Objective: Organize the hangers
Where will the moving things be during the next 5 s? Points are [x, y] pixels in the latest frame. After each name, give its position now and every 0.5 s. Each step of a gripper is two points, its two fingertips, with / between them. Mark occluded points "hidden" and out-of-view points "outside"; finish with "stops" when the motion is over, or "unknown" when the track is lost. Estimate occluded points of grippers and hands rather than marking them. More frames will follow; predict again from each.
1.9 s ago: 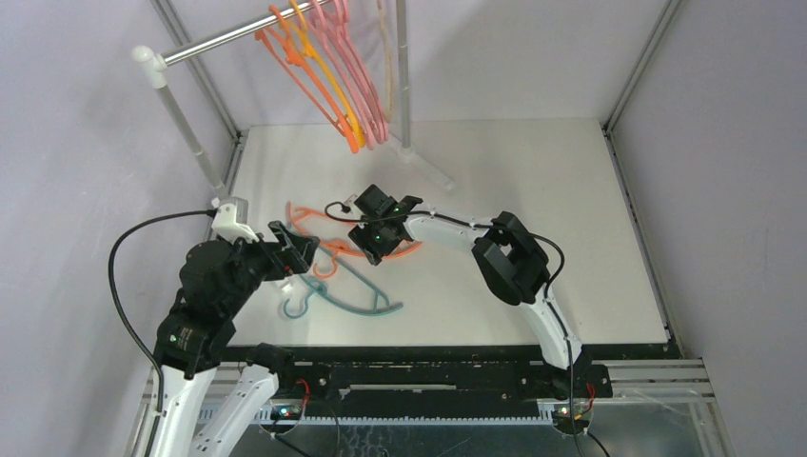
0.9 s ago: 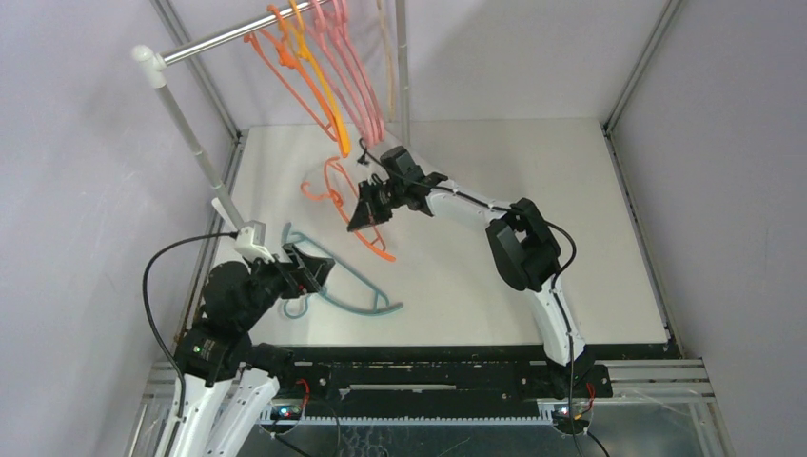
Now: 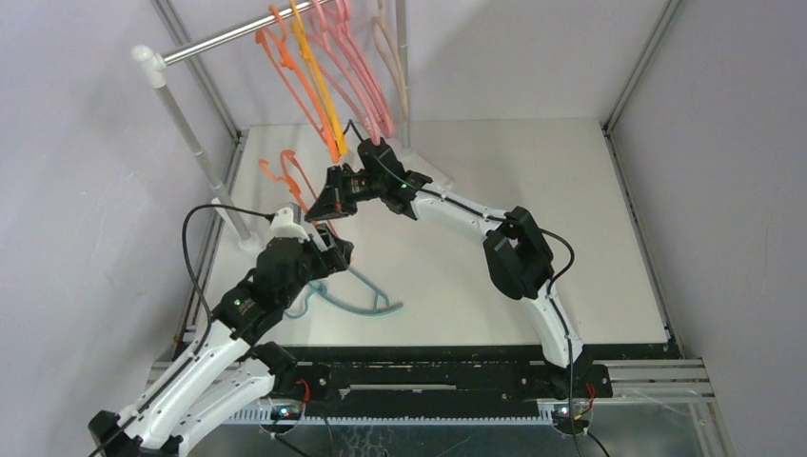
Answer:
orange hanger: [306, 199] [304, 182] [290, 187] [259, 136] [251, 79] [267, 72] [280, 76] [286, 84] [287, 89] [284, 89] [279, 90]
robot's left gripper: [322, 251]/[351, 244] [332, 242]/[336, 241] [315, 248]/[320, 247] [293, 211]/[297, 209] [286, 162]/[292, 160] [287, 149]/[292, 148] [294, 150]/[312, 147] [268, 176]/[312, 167] [266, 204]/[306, 198] [268, 245]/[305, 238] [259, 261]/[295, 252]
robot's right gripper: [308, 217]/[308, 217] [308, 210]/[308, 210] [331, 213]/[338, 217] [377, 228]/[387, 232] [387, 241]/[397, 244] [392, 239]/[401, 241] [395, 242]/[405, 245] [389, 267]/[401, 265] [364, 294]/[375, 283] [356, 317]/[366, 304] [358, 307]/[359, 307]

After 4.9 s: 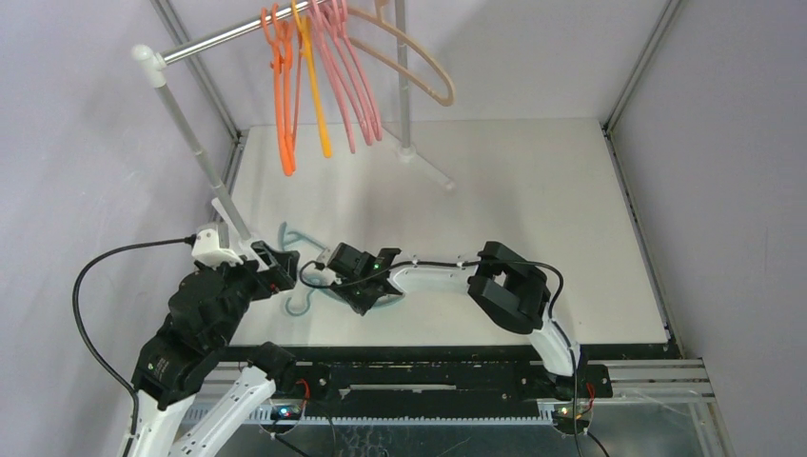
orange hanger: [279, 90] [282, 89] [286, 89] [289, 87] [290, 86] [289, 87] [286, 88] [286, 88] [292, 82] [297, 76] [301, 75]
teal hanger: [332, 274] [323, 251] [314, 229] [307, 217] [302, 212] [300, 204] [286, 206] [266, 197] [249, 156] [243, 122] [242, 98]
robot's left gripper: [259, 260]/[296, 251] [260, 262]/[296, 253] [283, 260]/[314, 252] [308, 260]/[340, 251] [317, 261]/[348, 251] [325, 252]/[325, 252] [323, 255]/[324, 255] [295, 252]/[296, 252] [283, 216]/[284, 215] [279, 185]/[280, 185] [274, 158]/[275, 158]
robot's right gripper: [357, 310]/[361, 304] [367, 302]/[367, 302] [332, 243]/[332, 243] [311, 239]/[311, 239] [305, 234]/[305, 234] [302, 227]/[302, 227] [308, 226]/[308, 226] [347, 207]/[355, 214] [380, 247]/[393, 249] [391, 259]/[406, 260] [398, 262]/[413, 262]

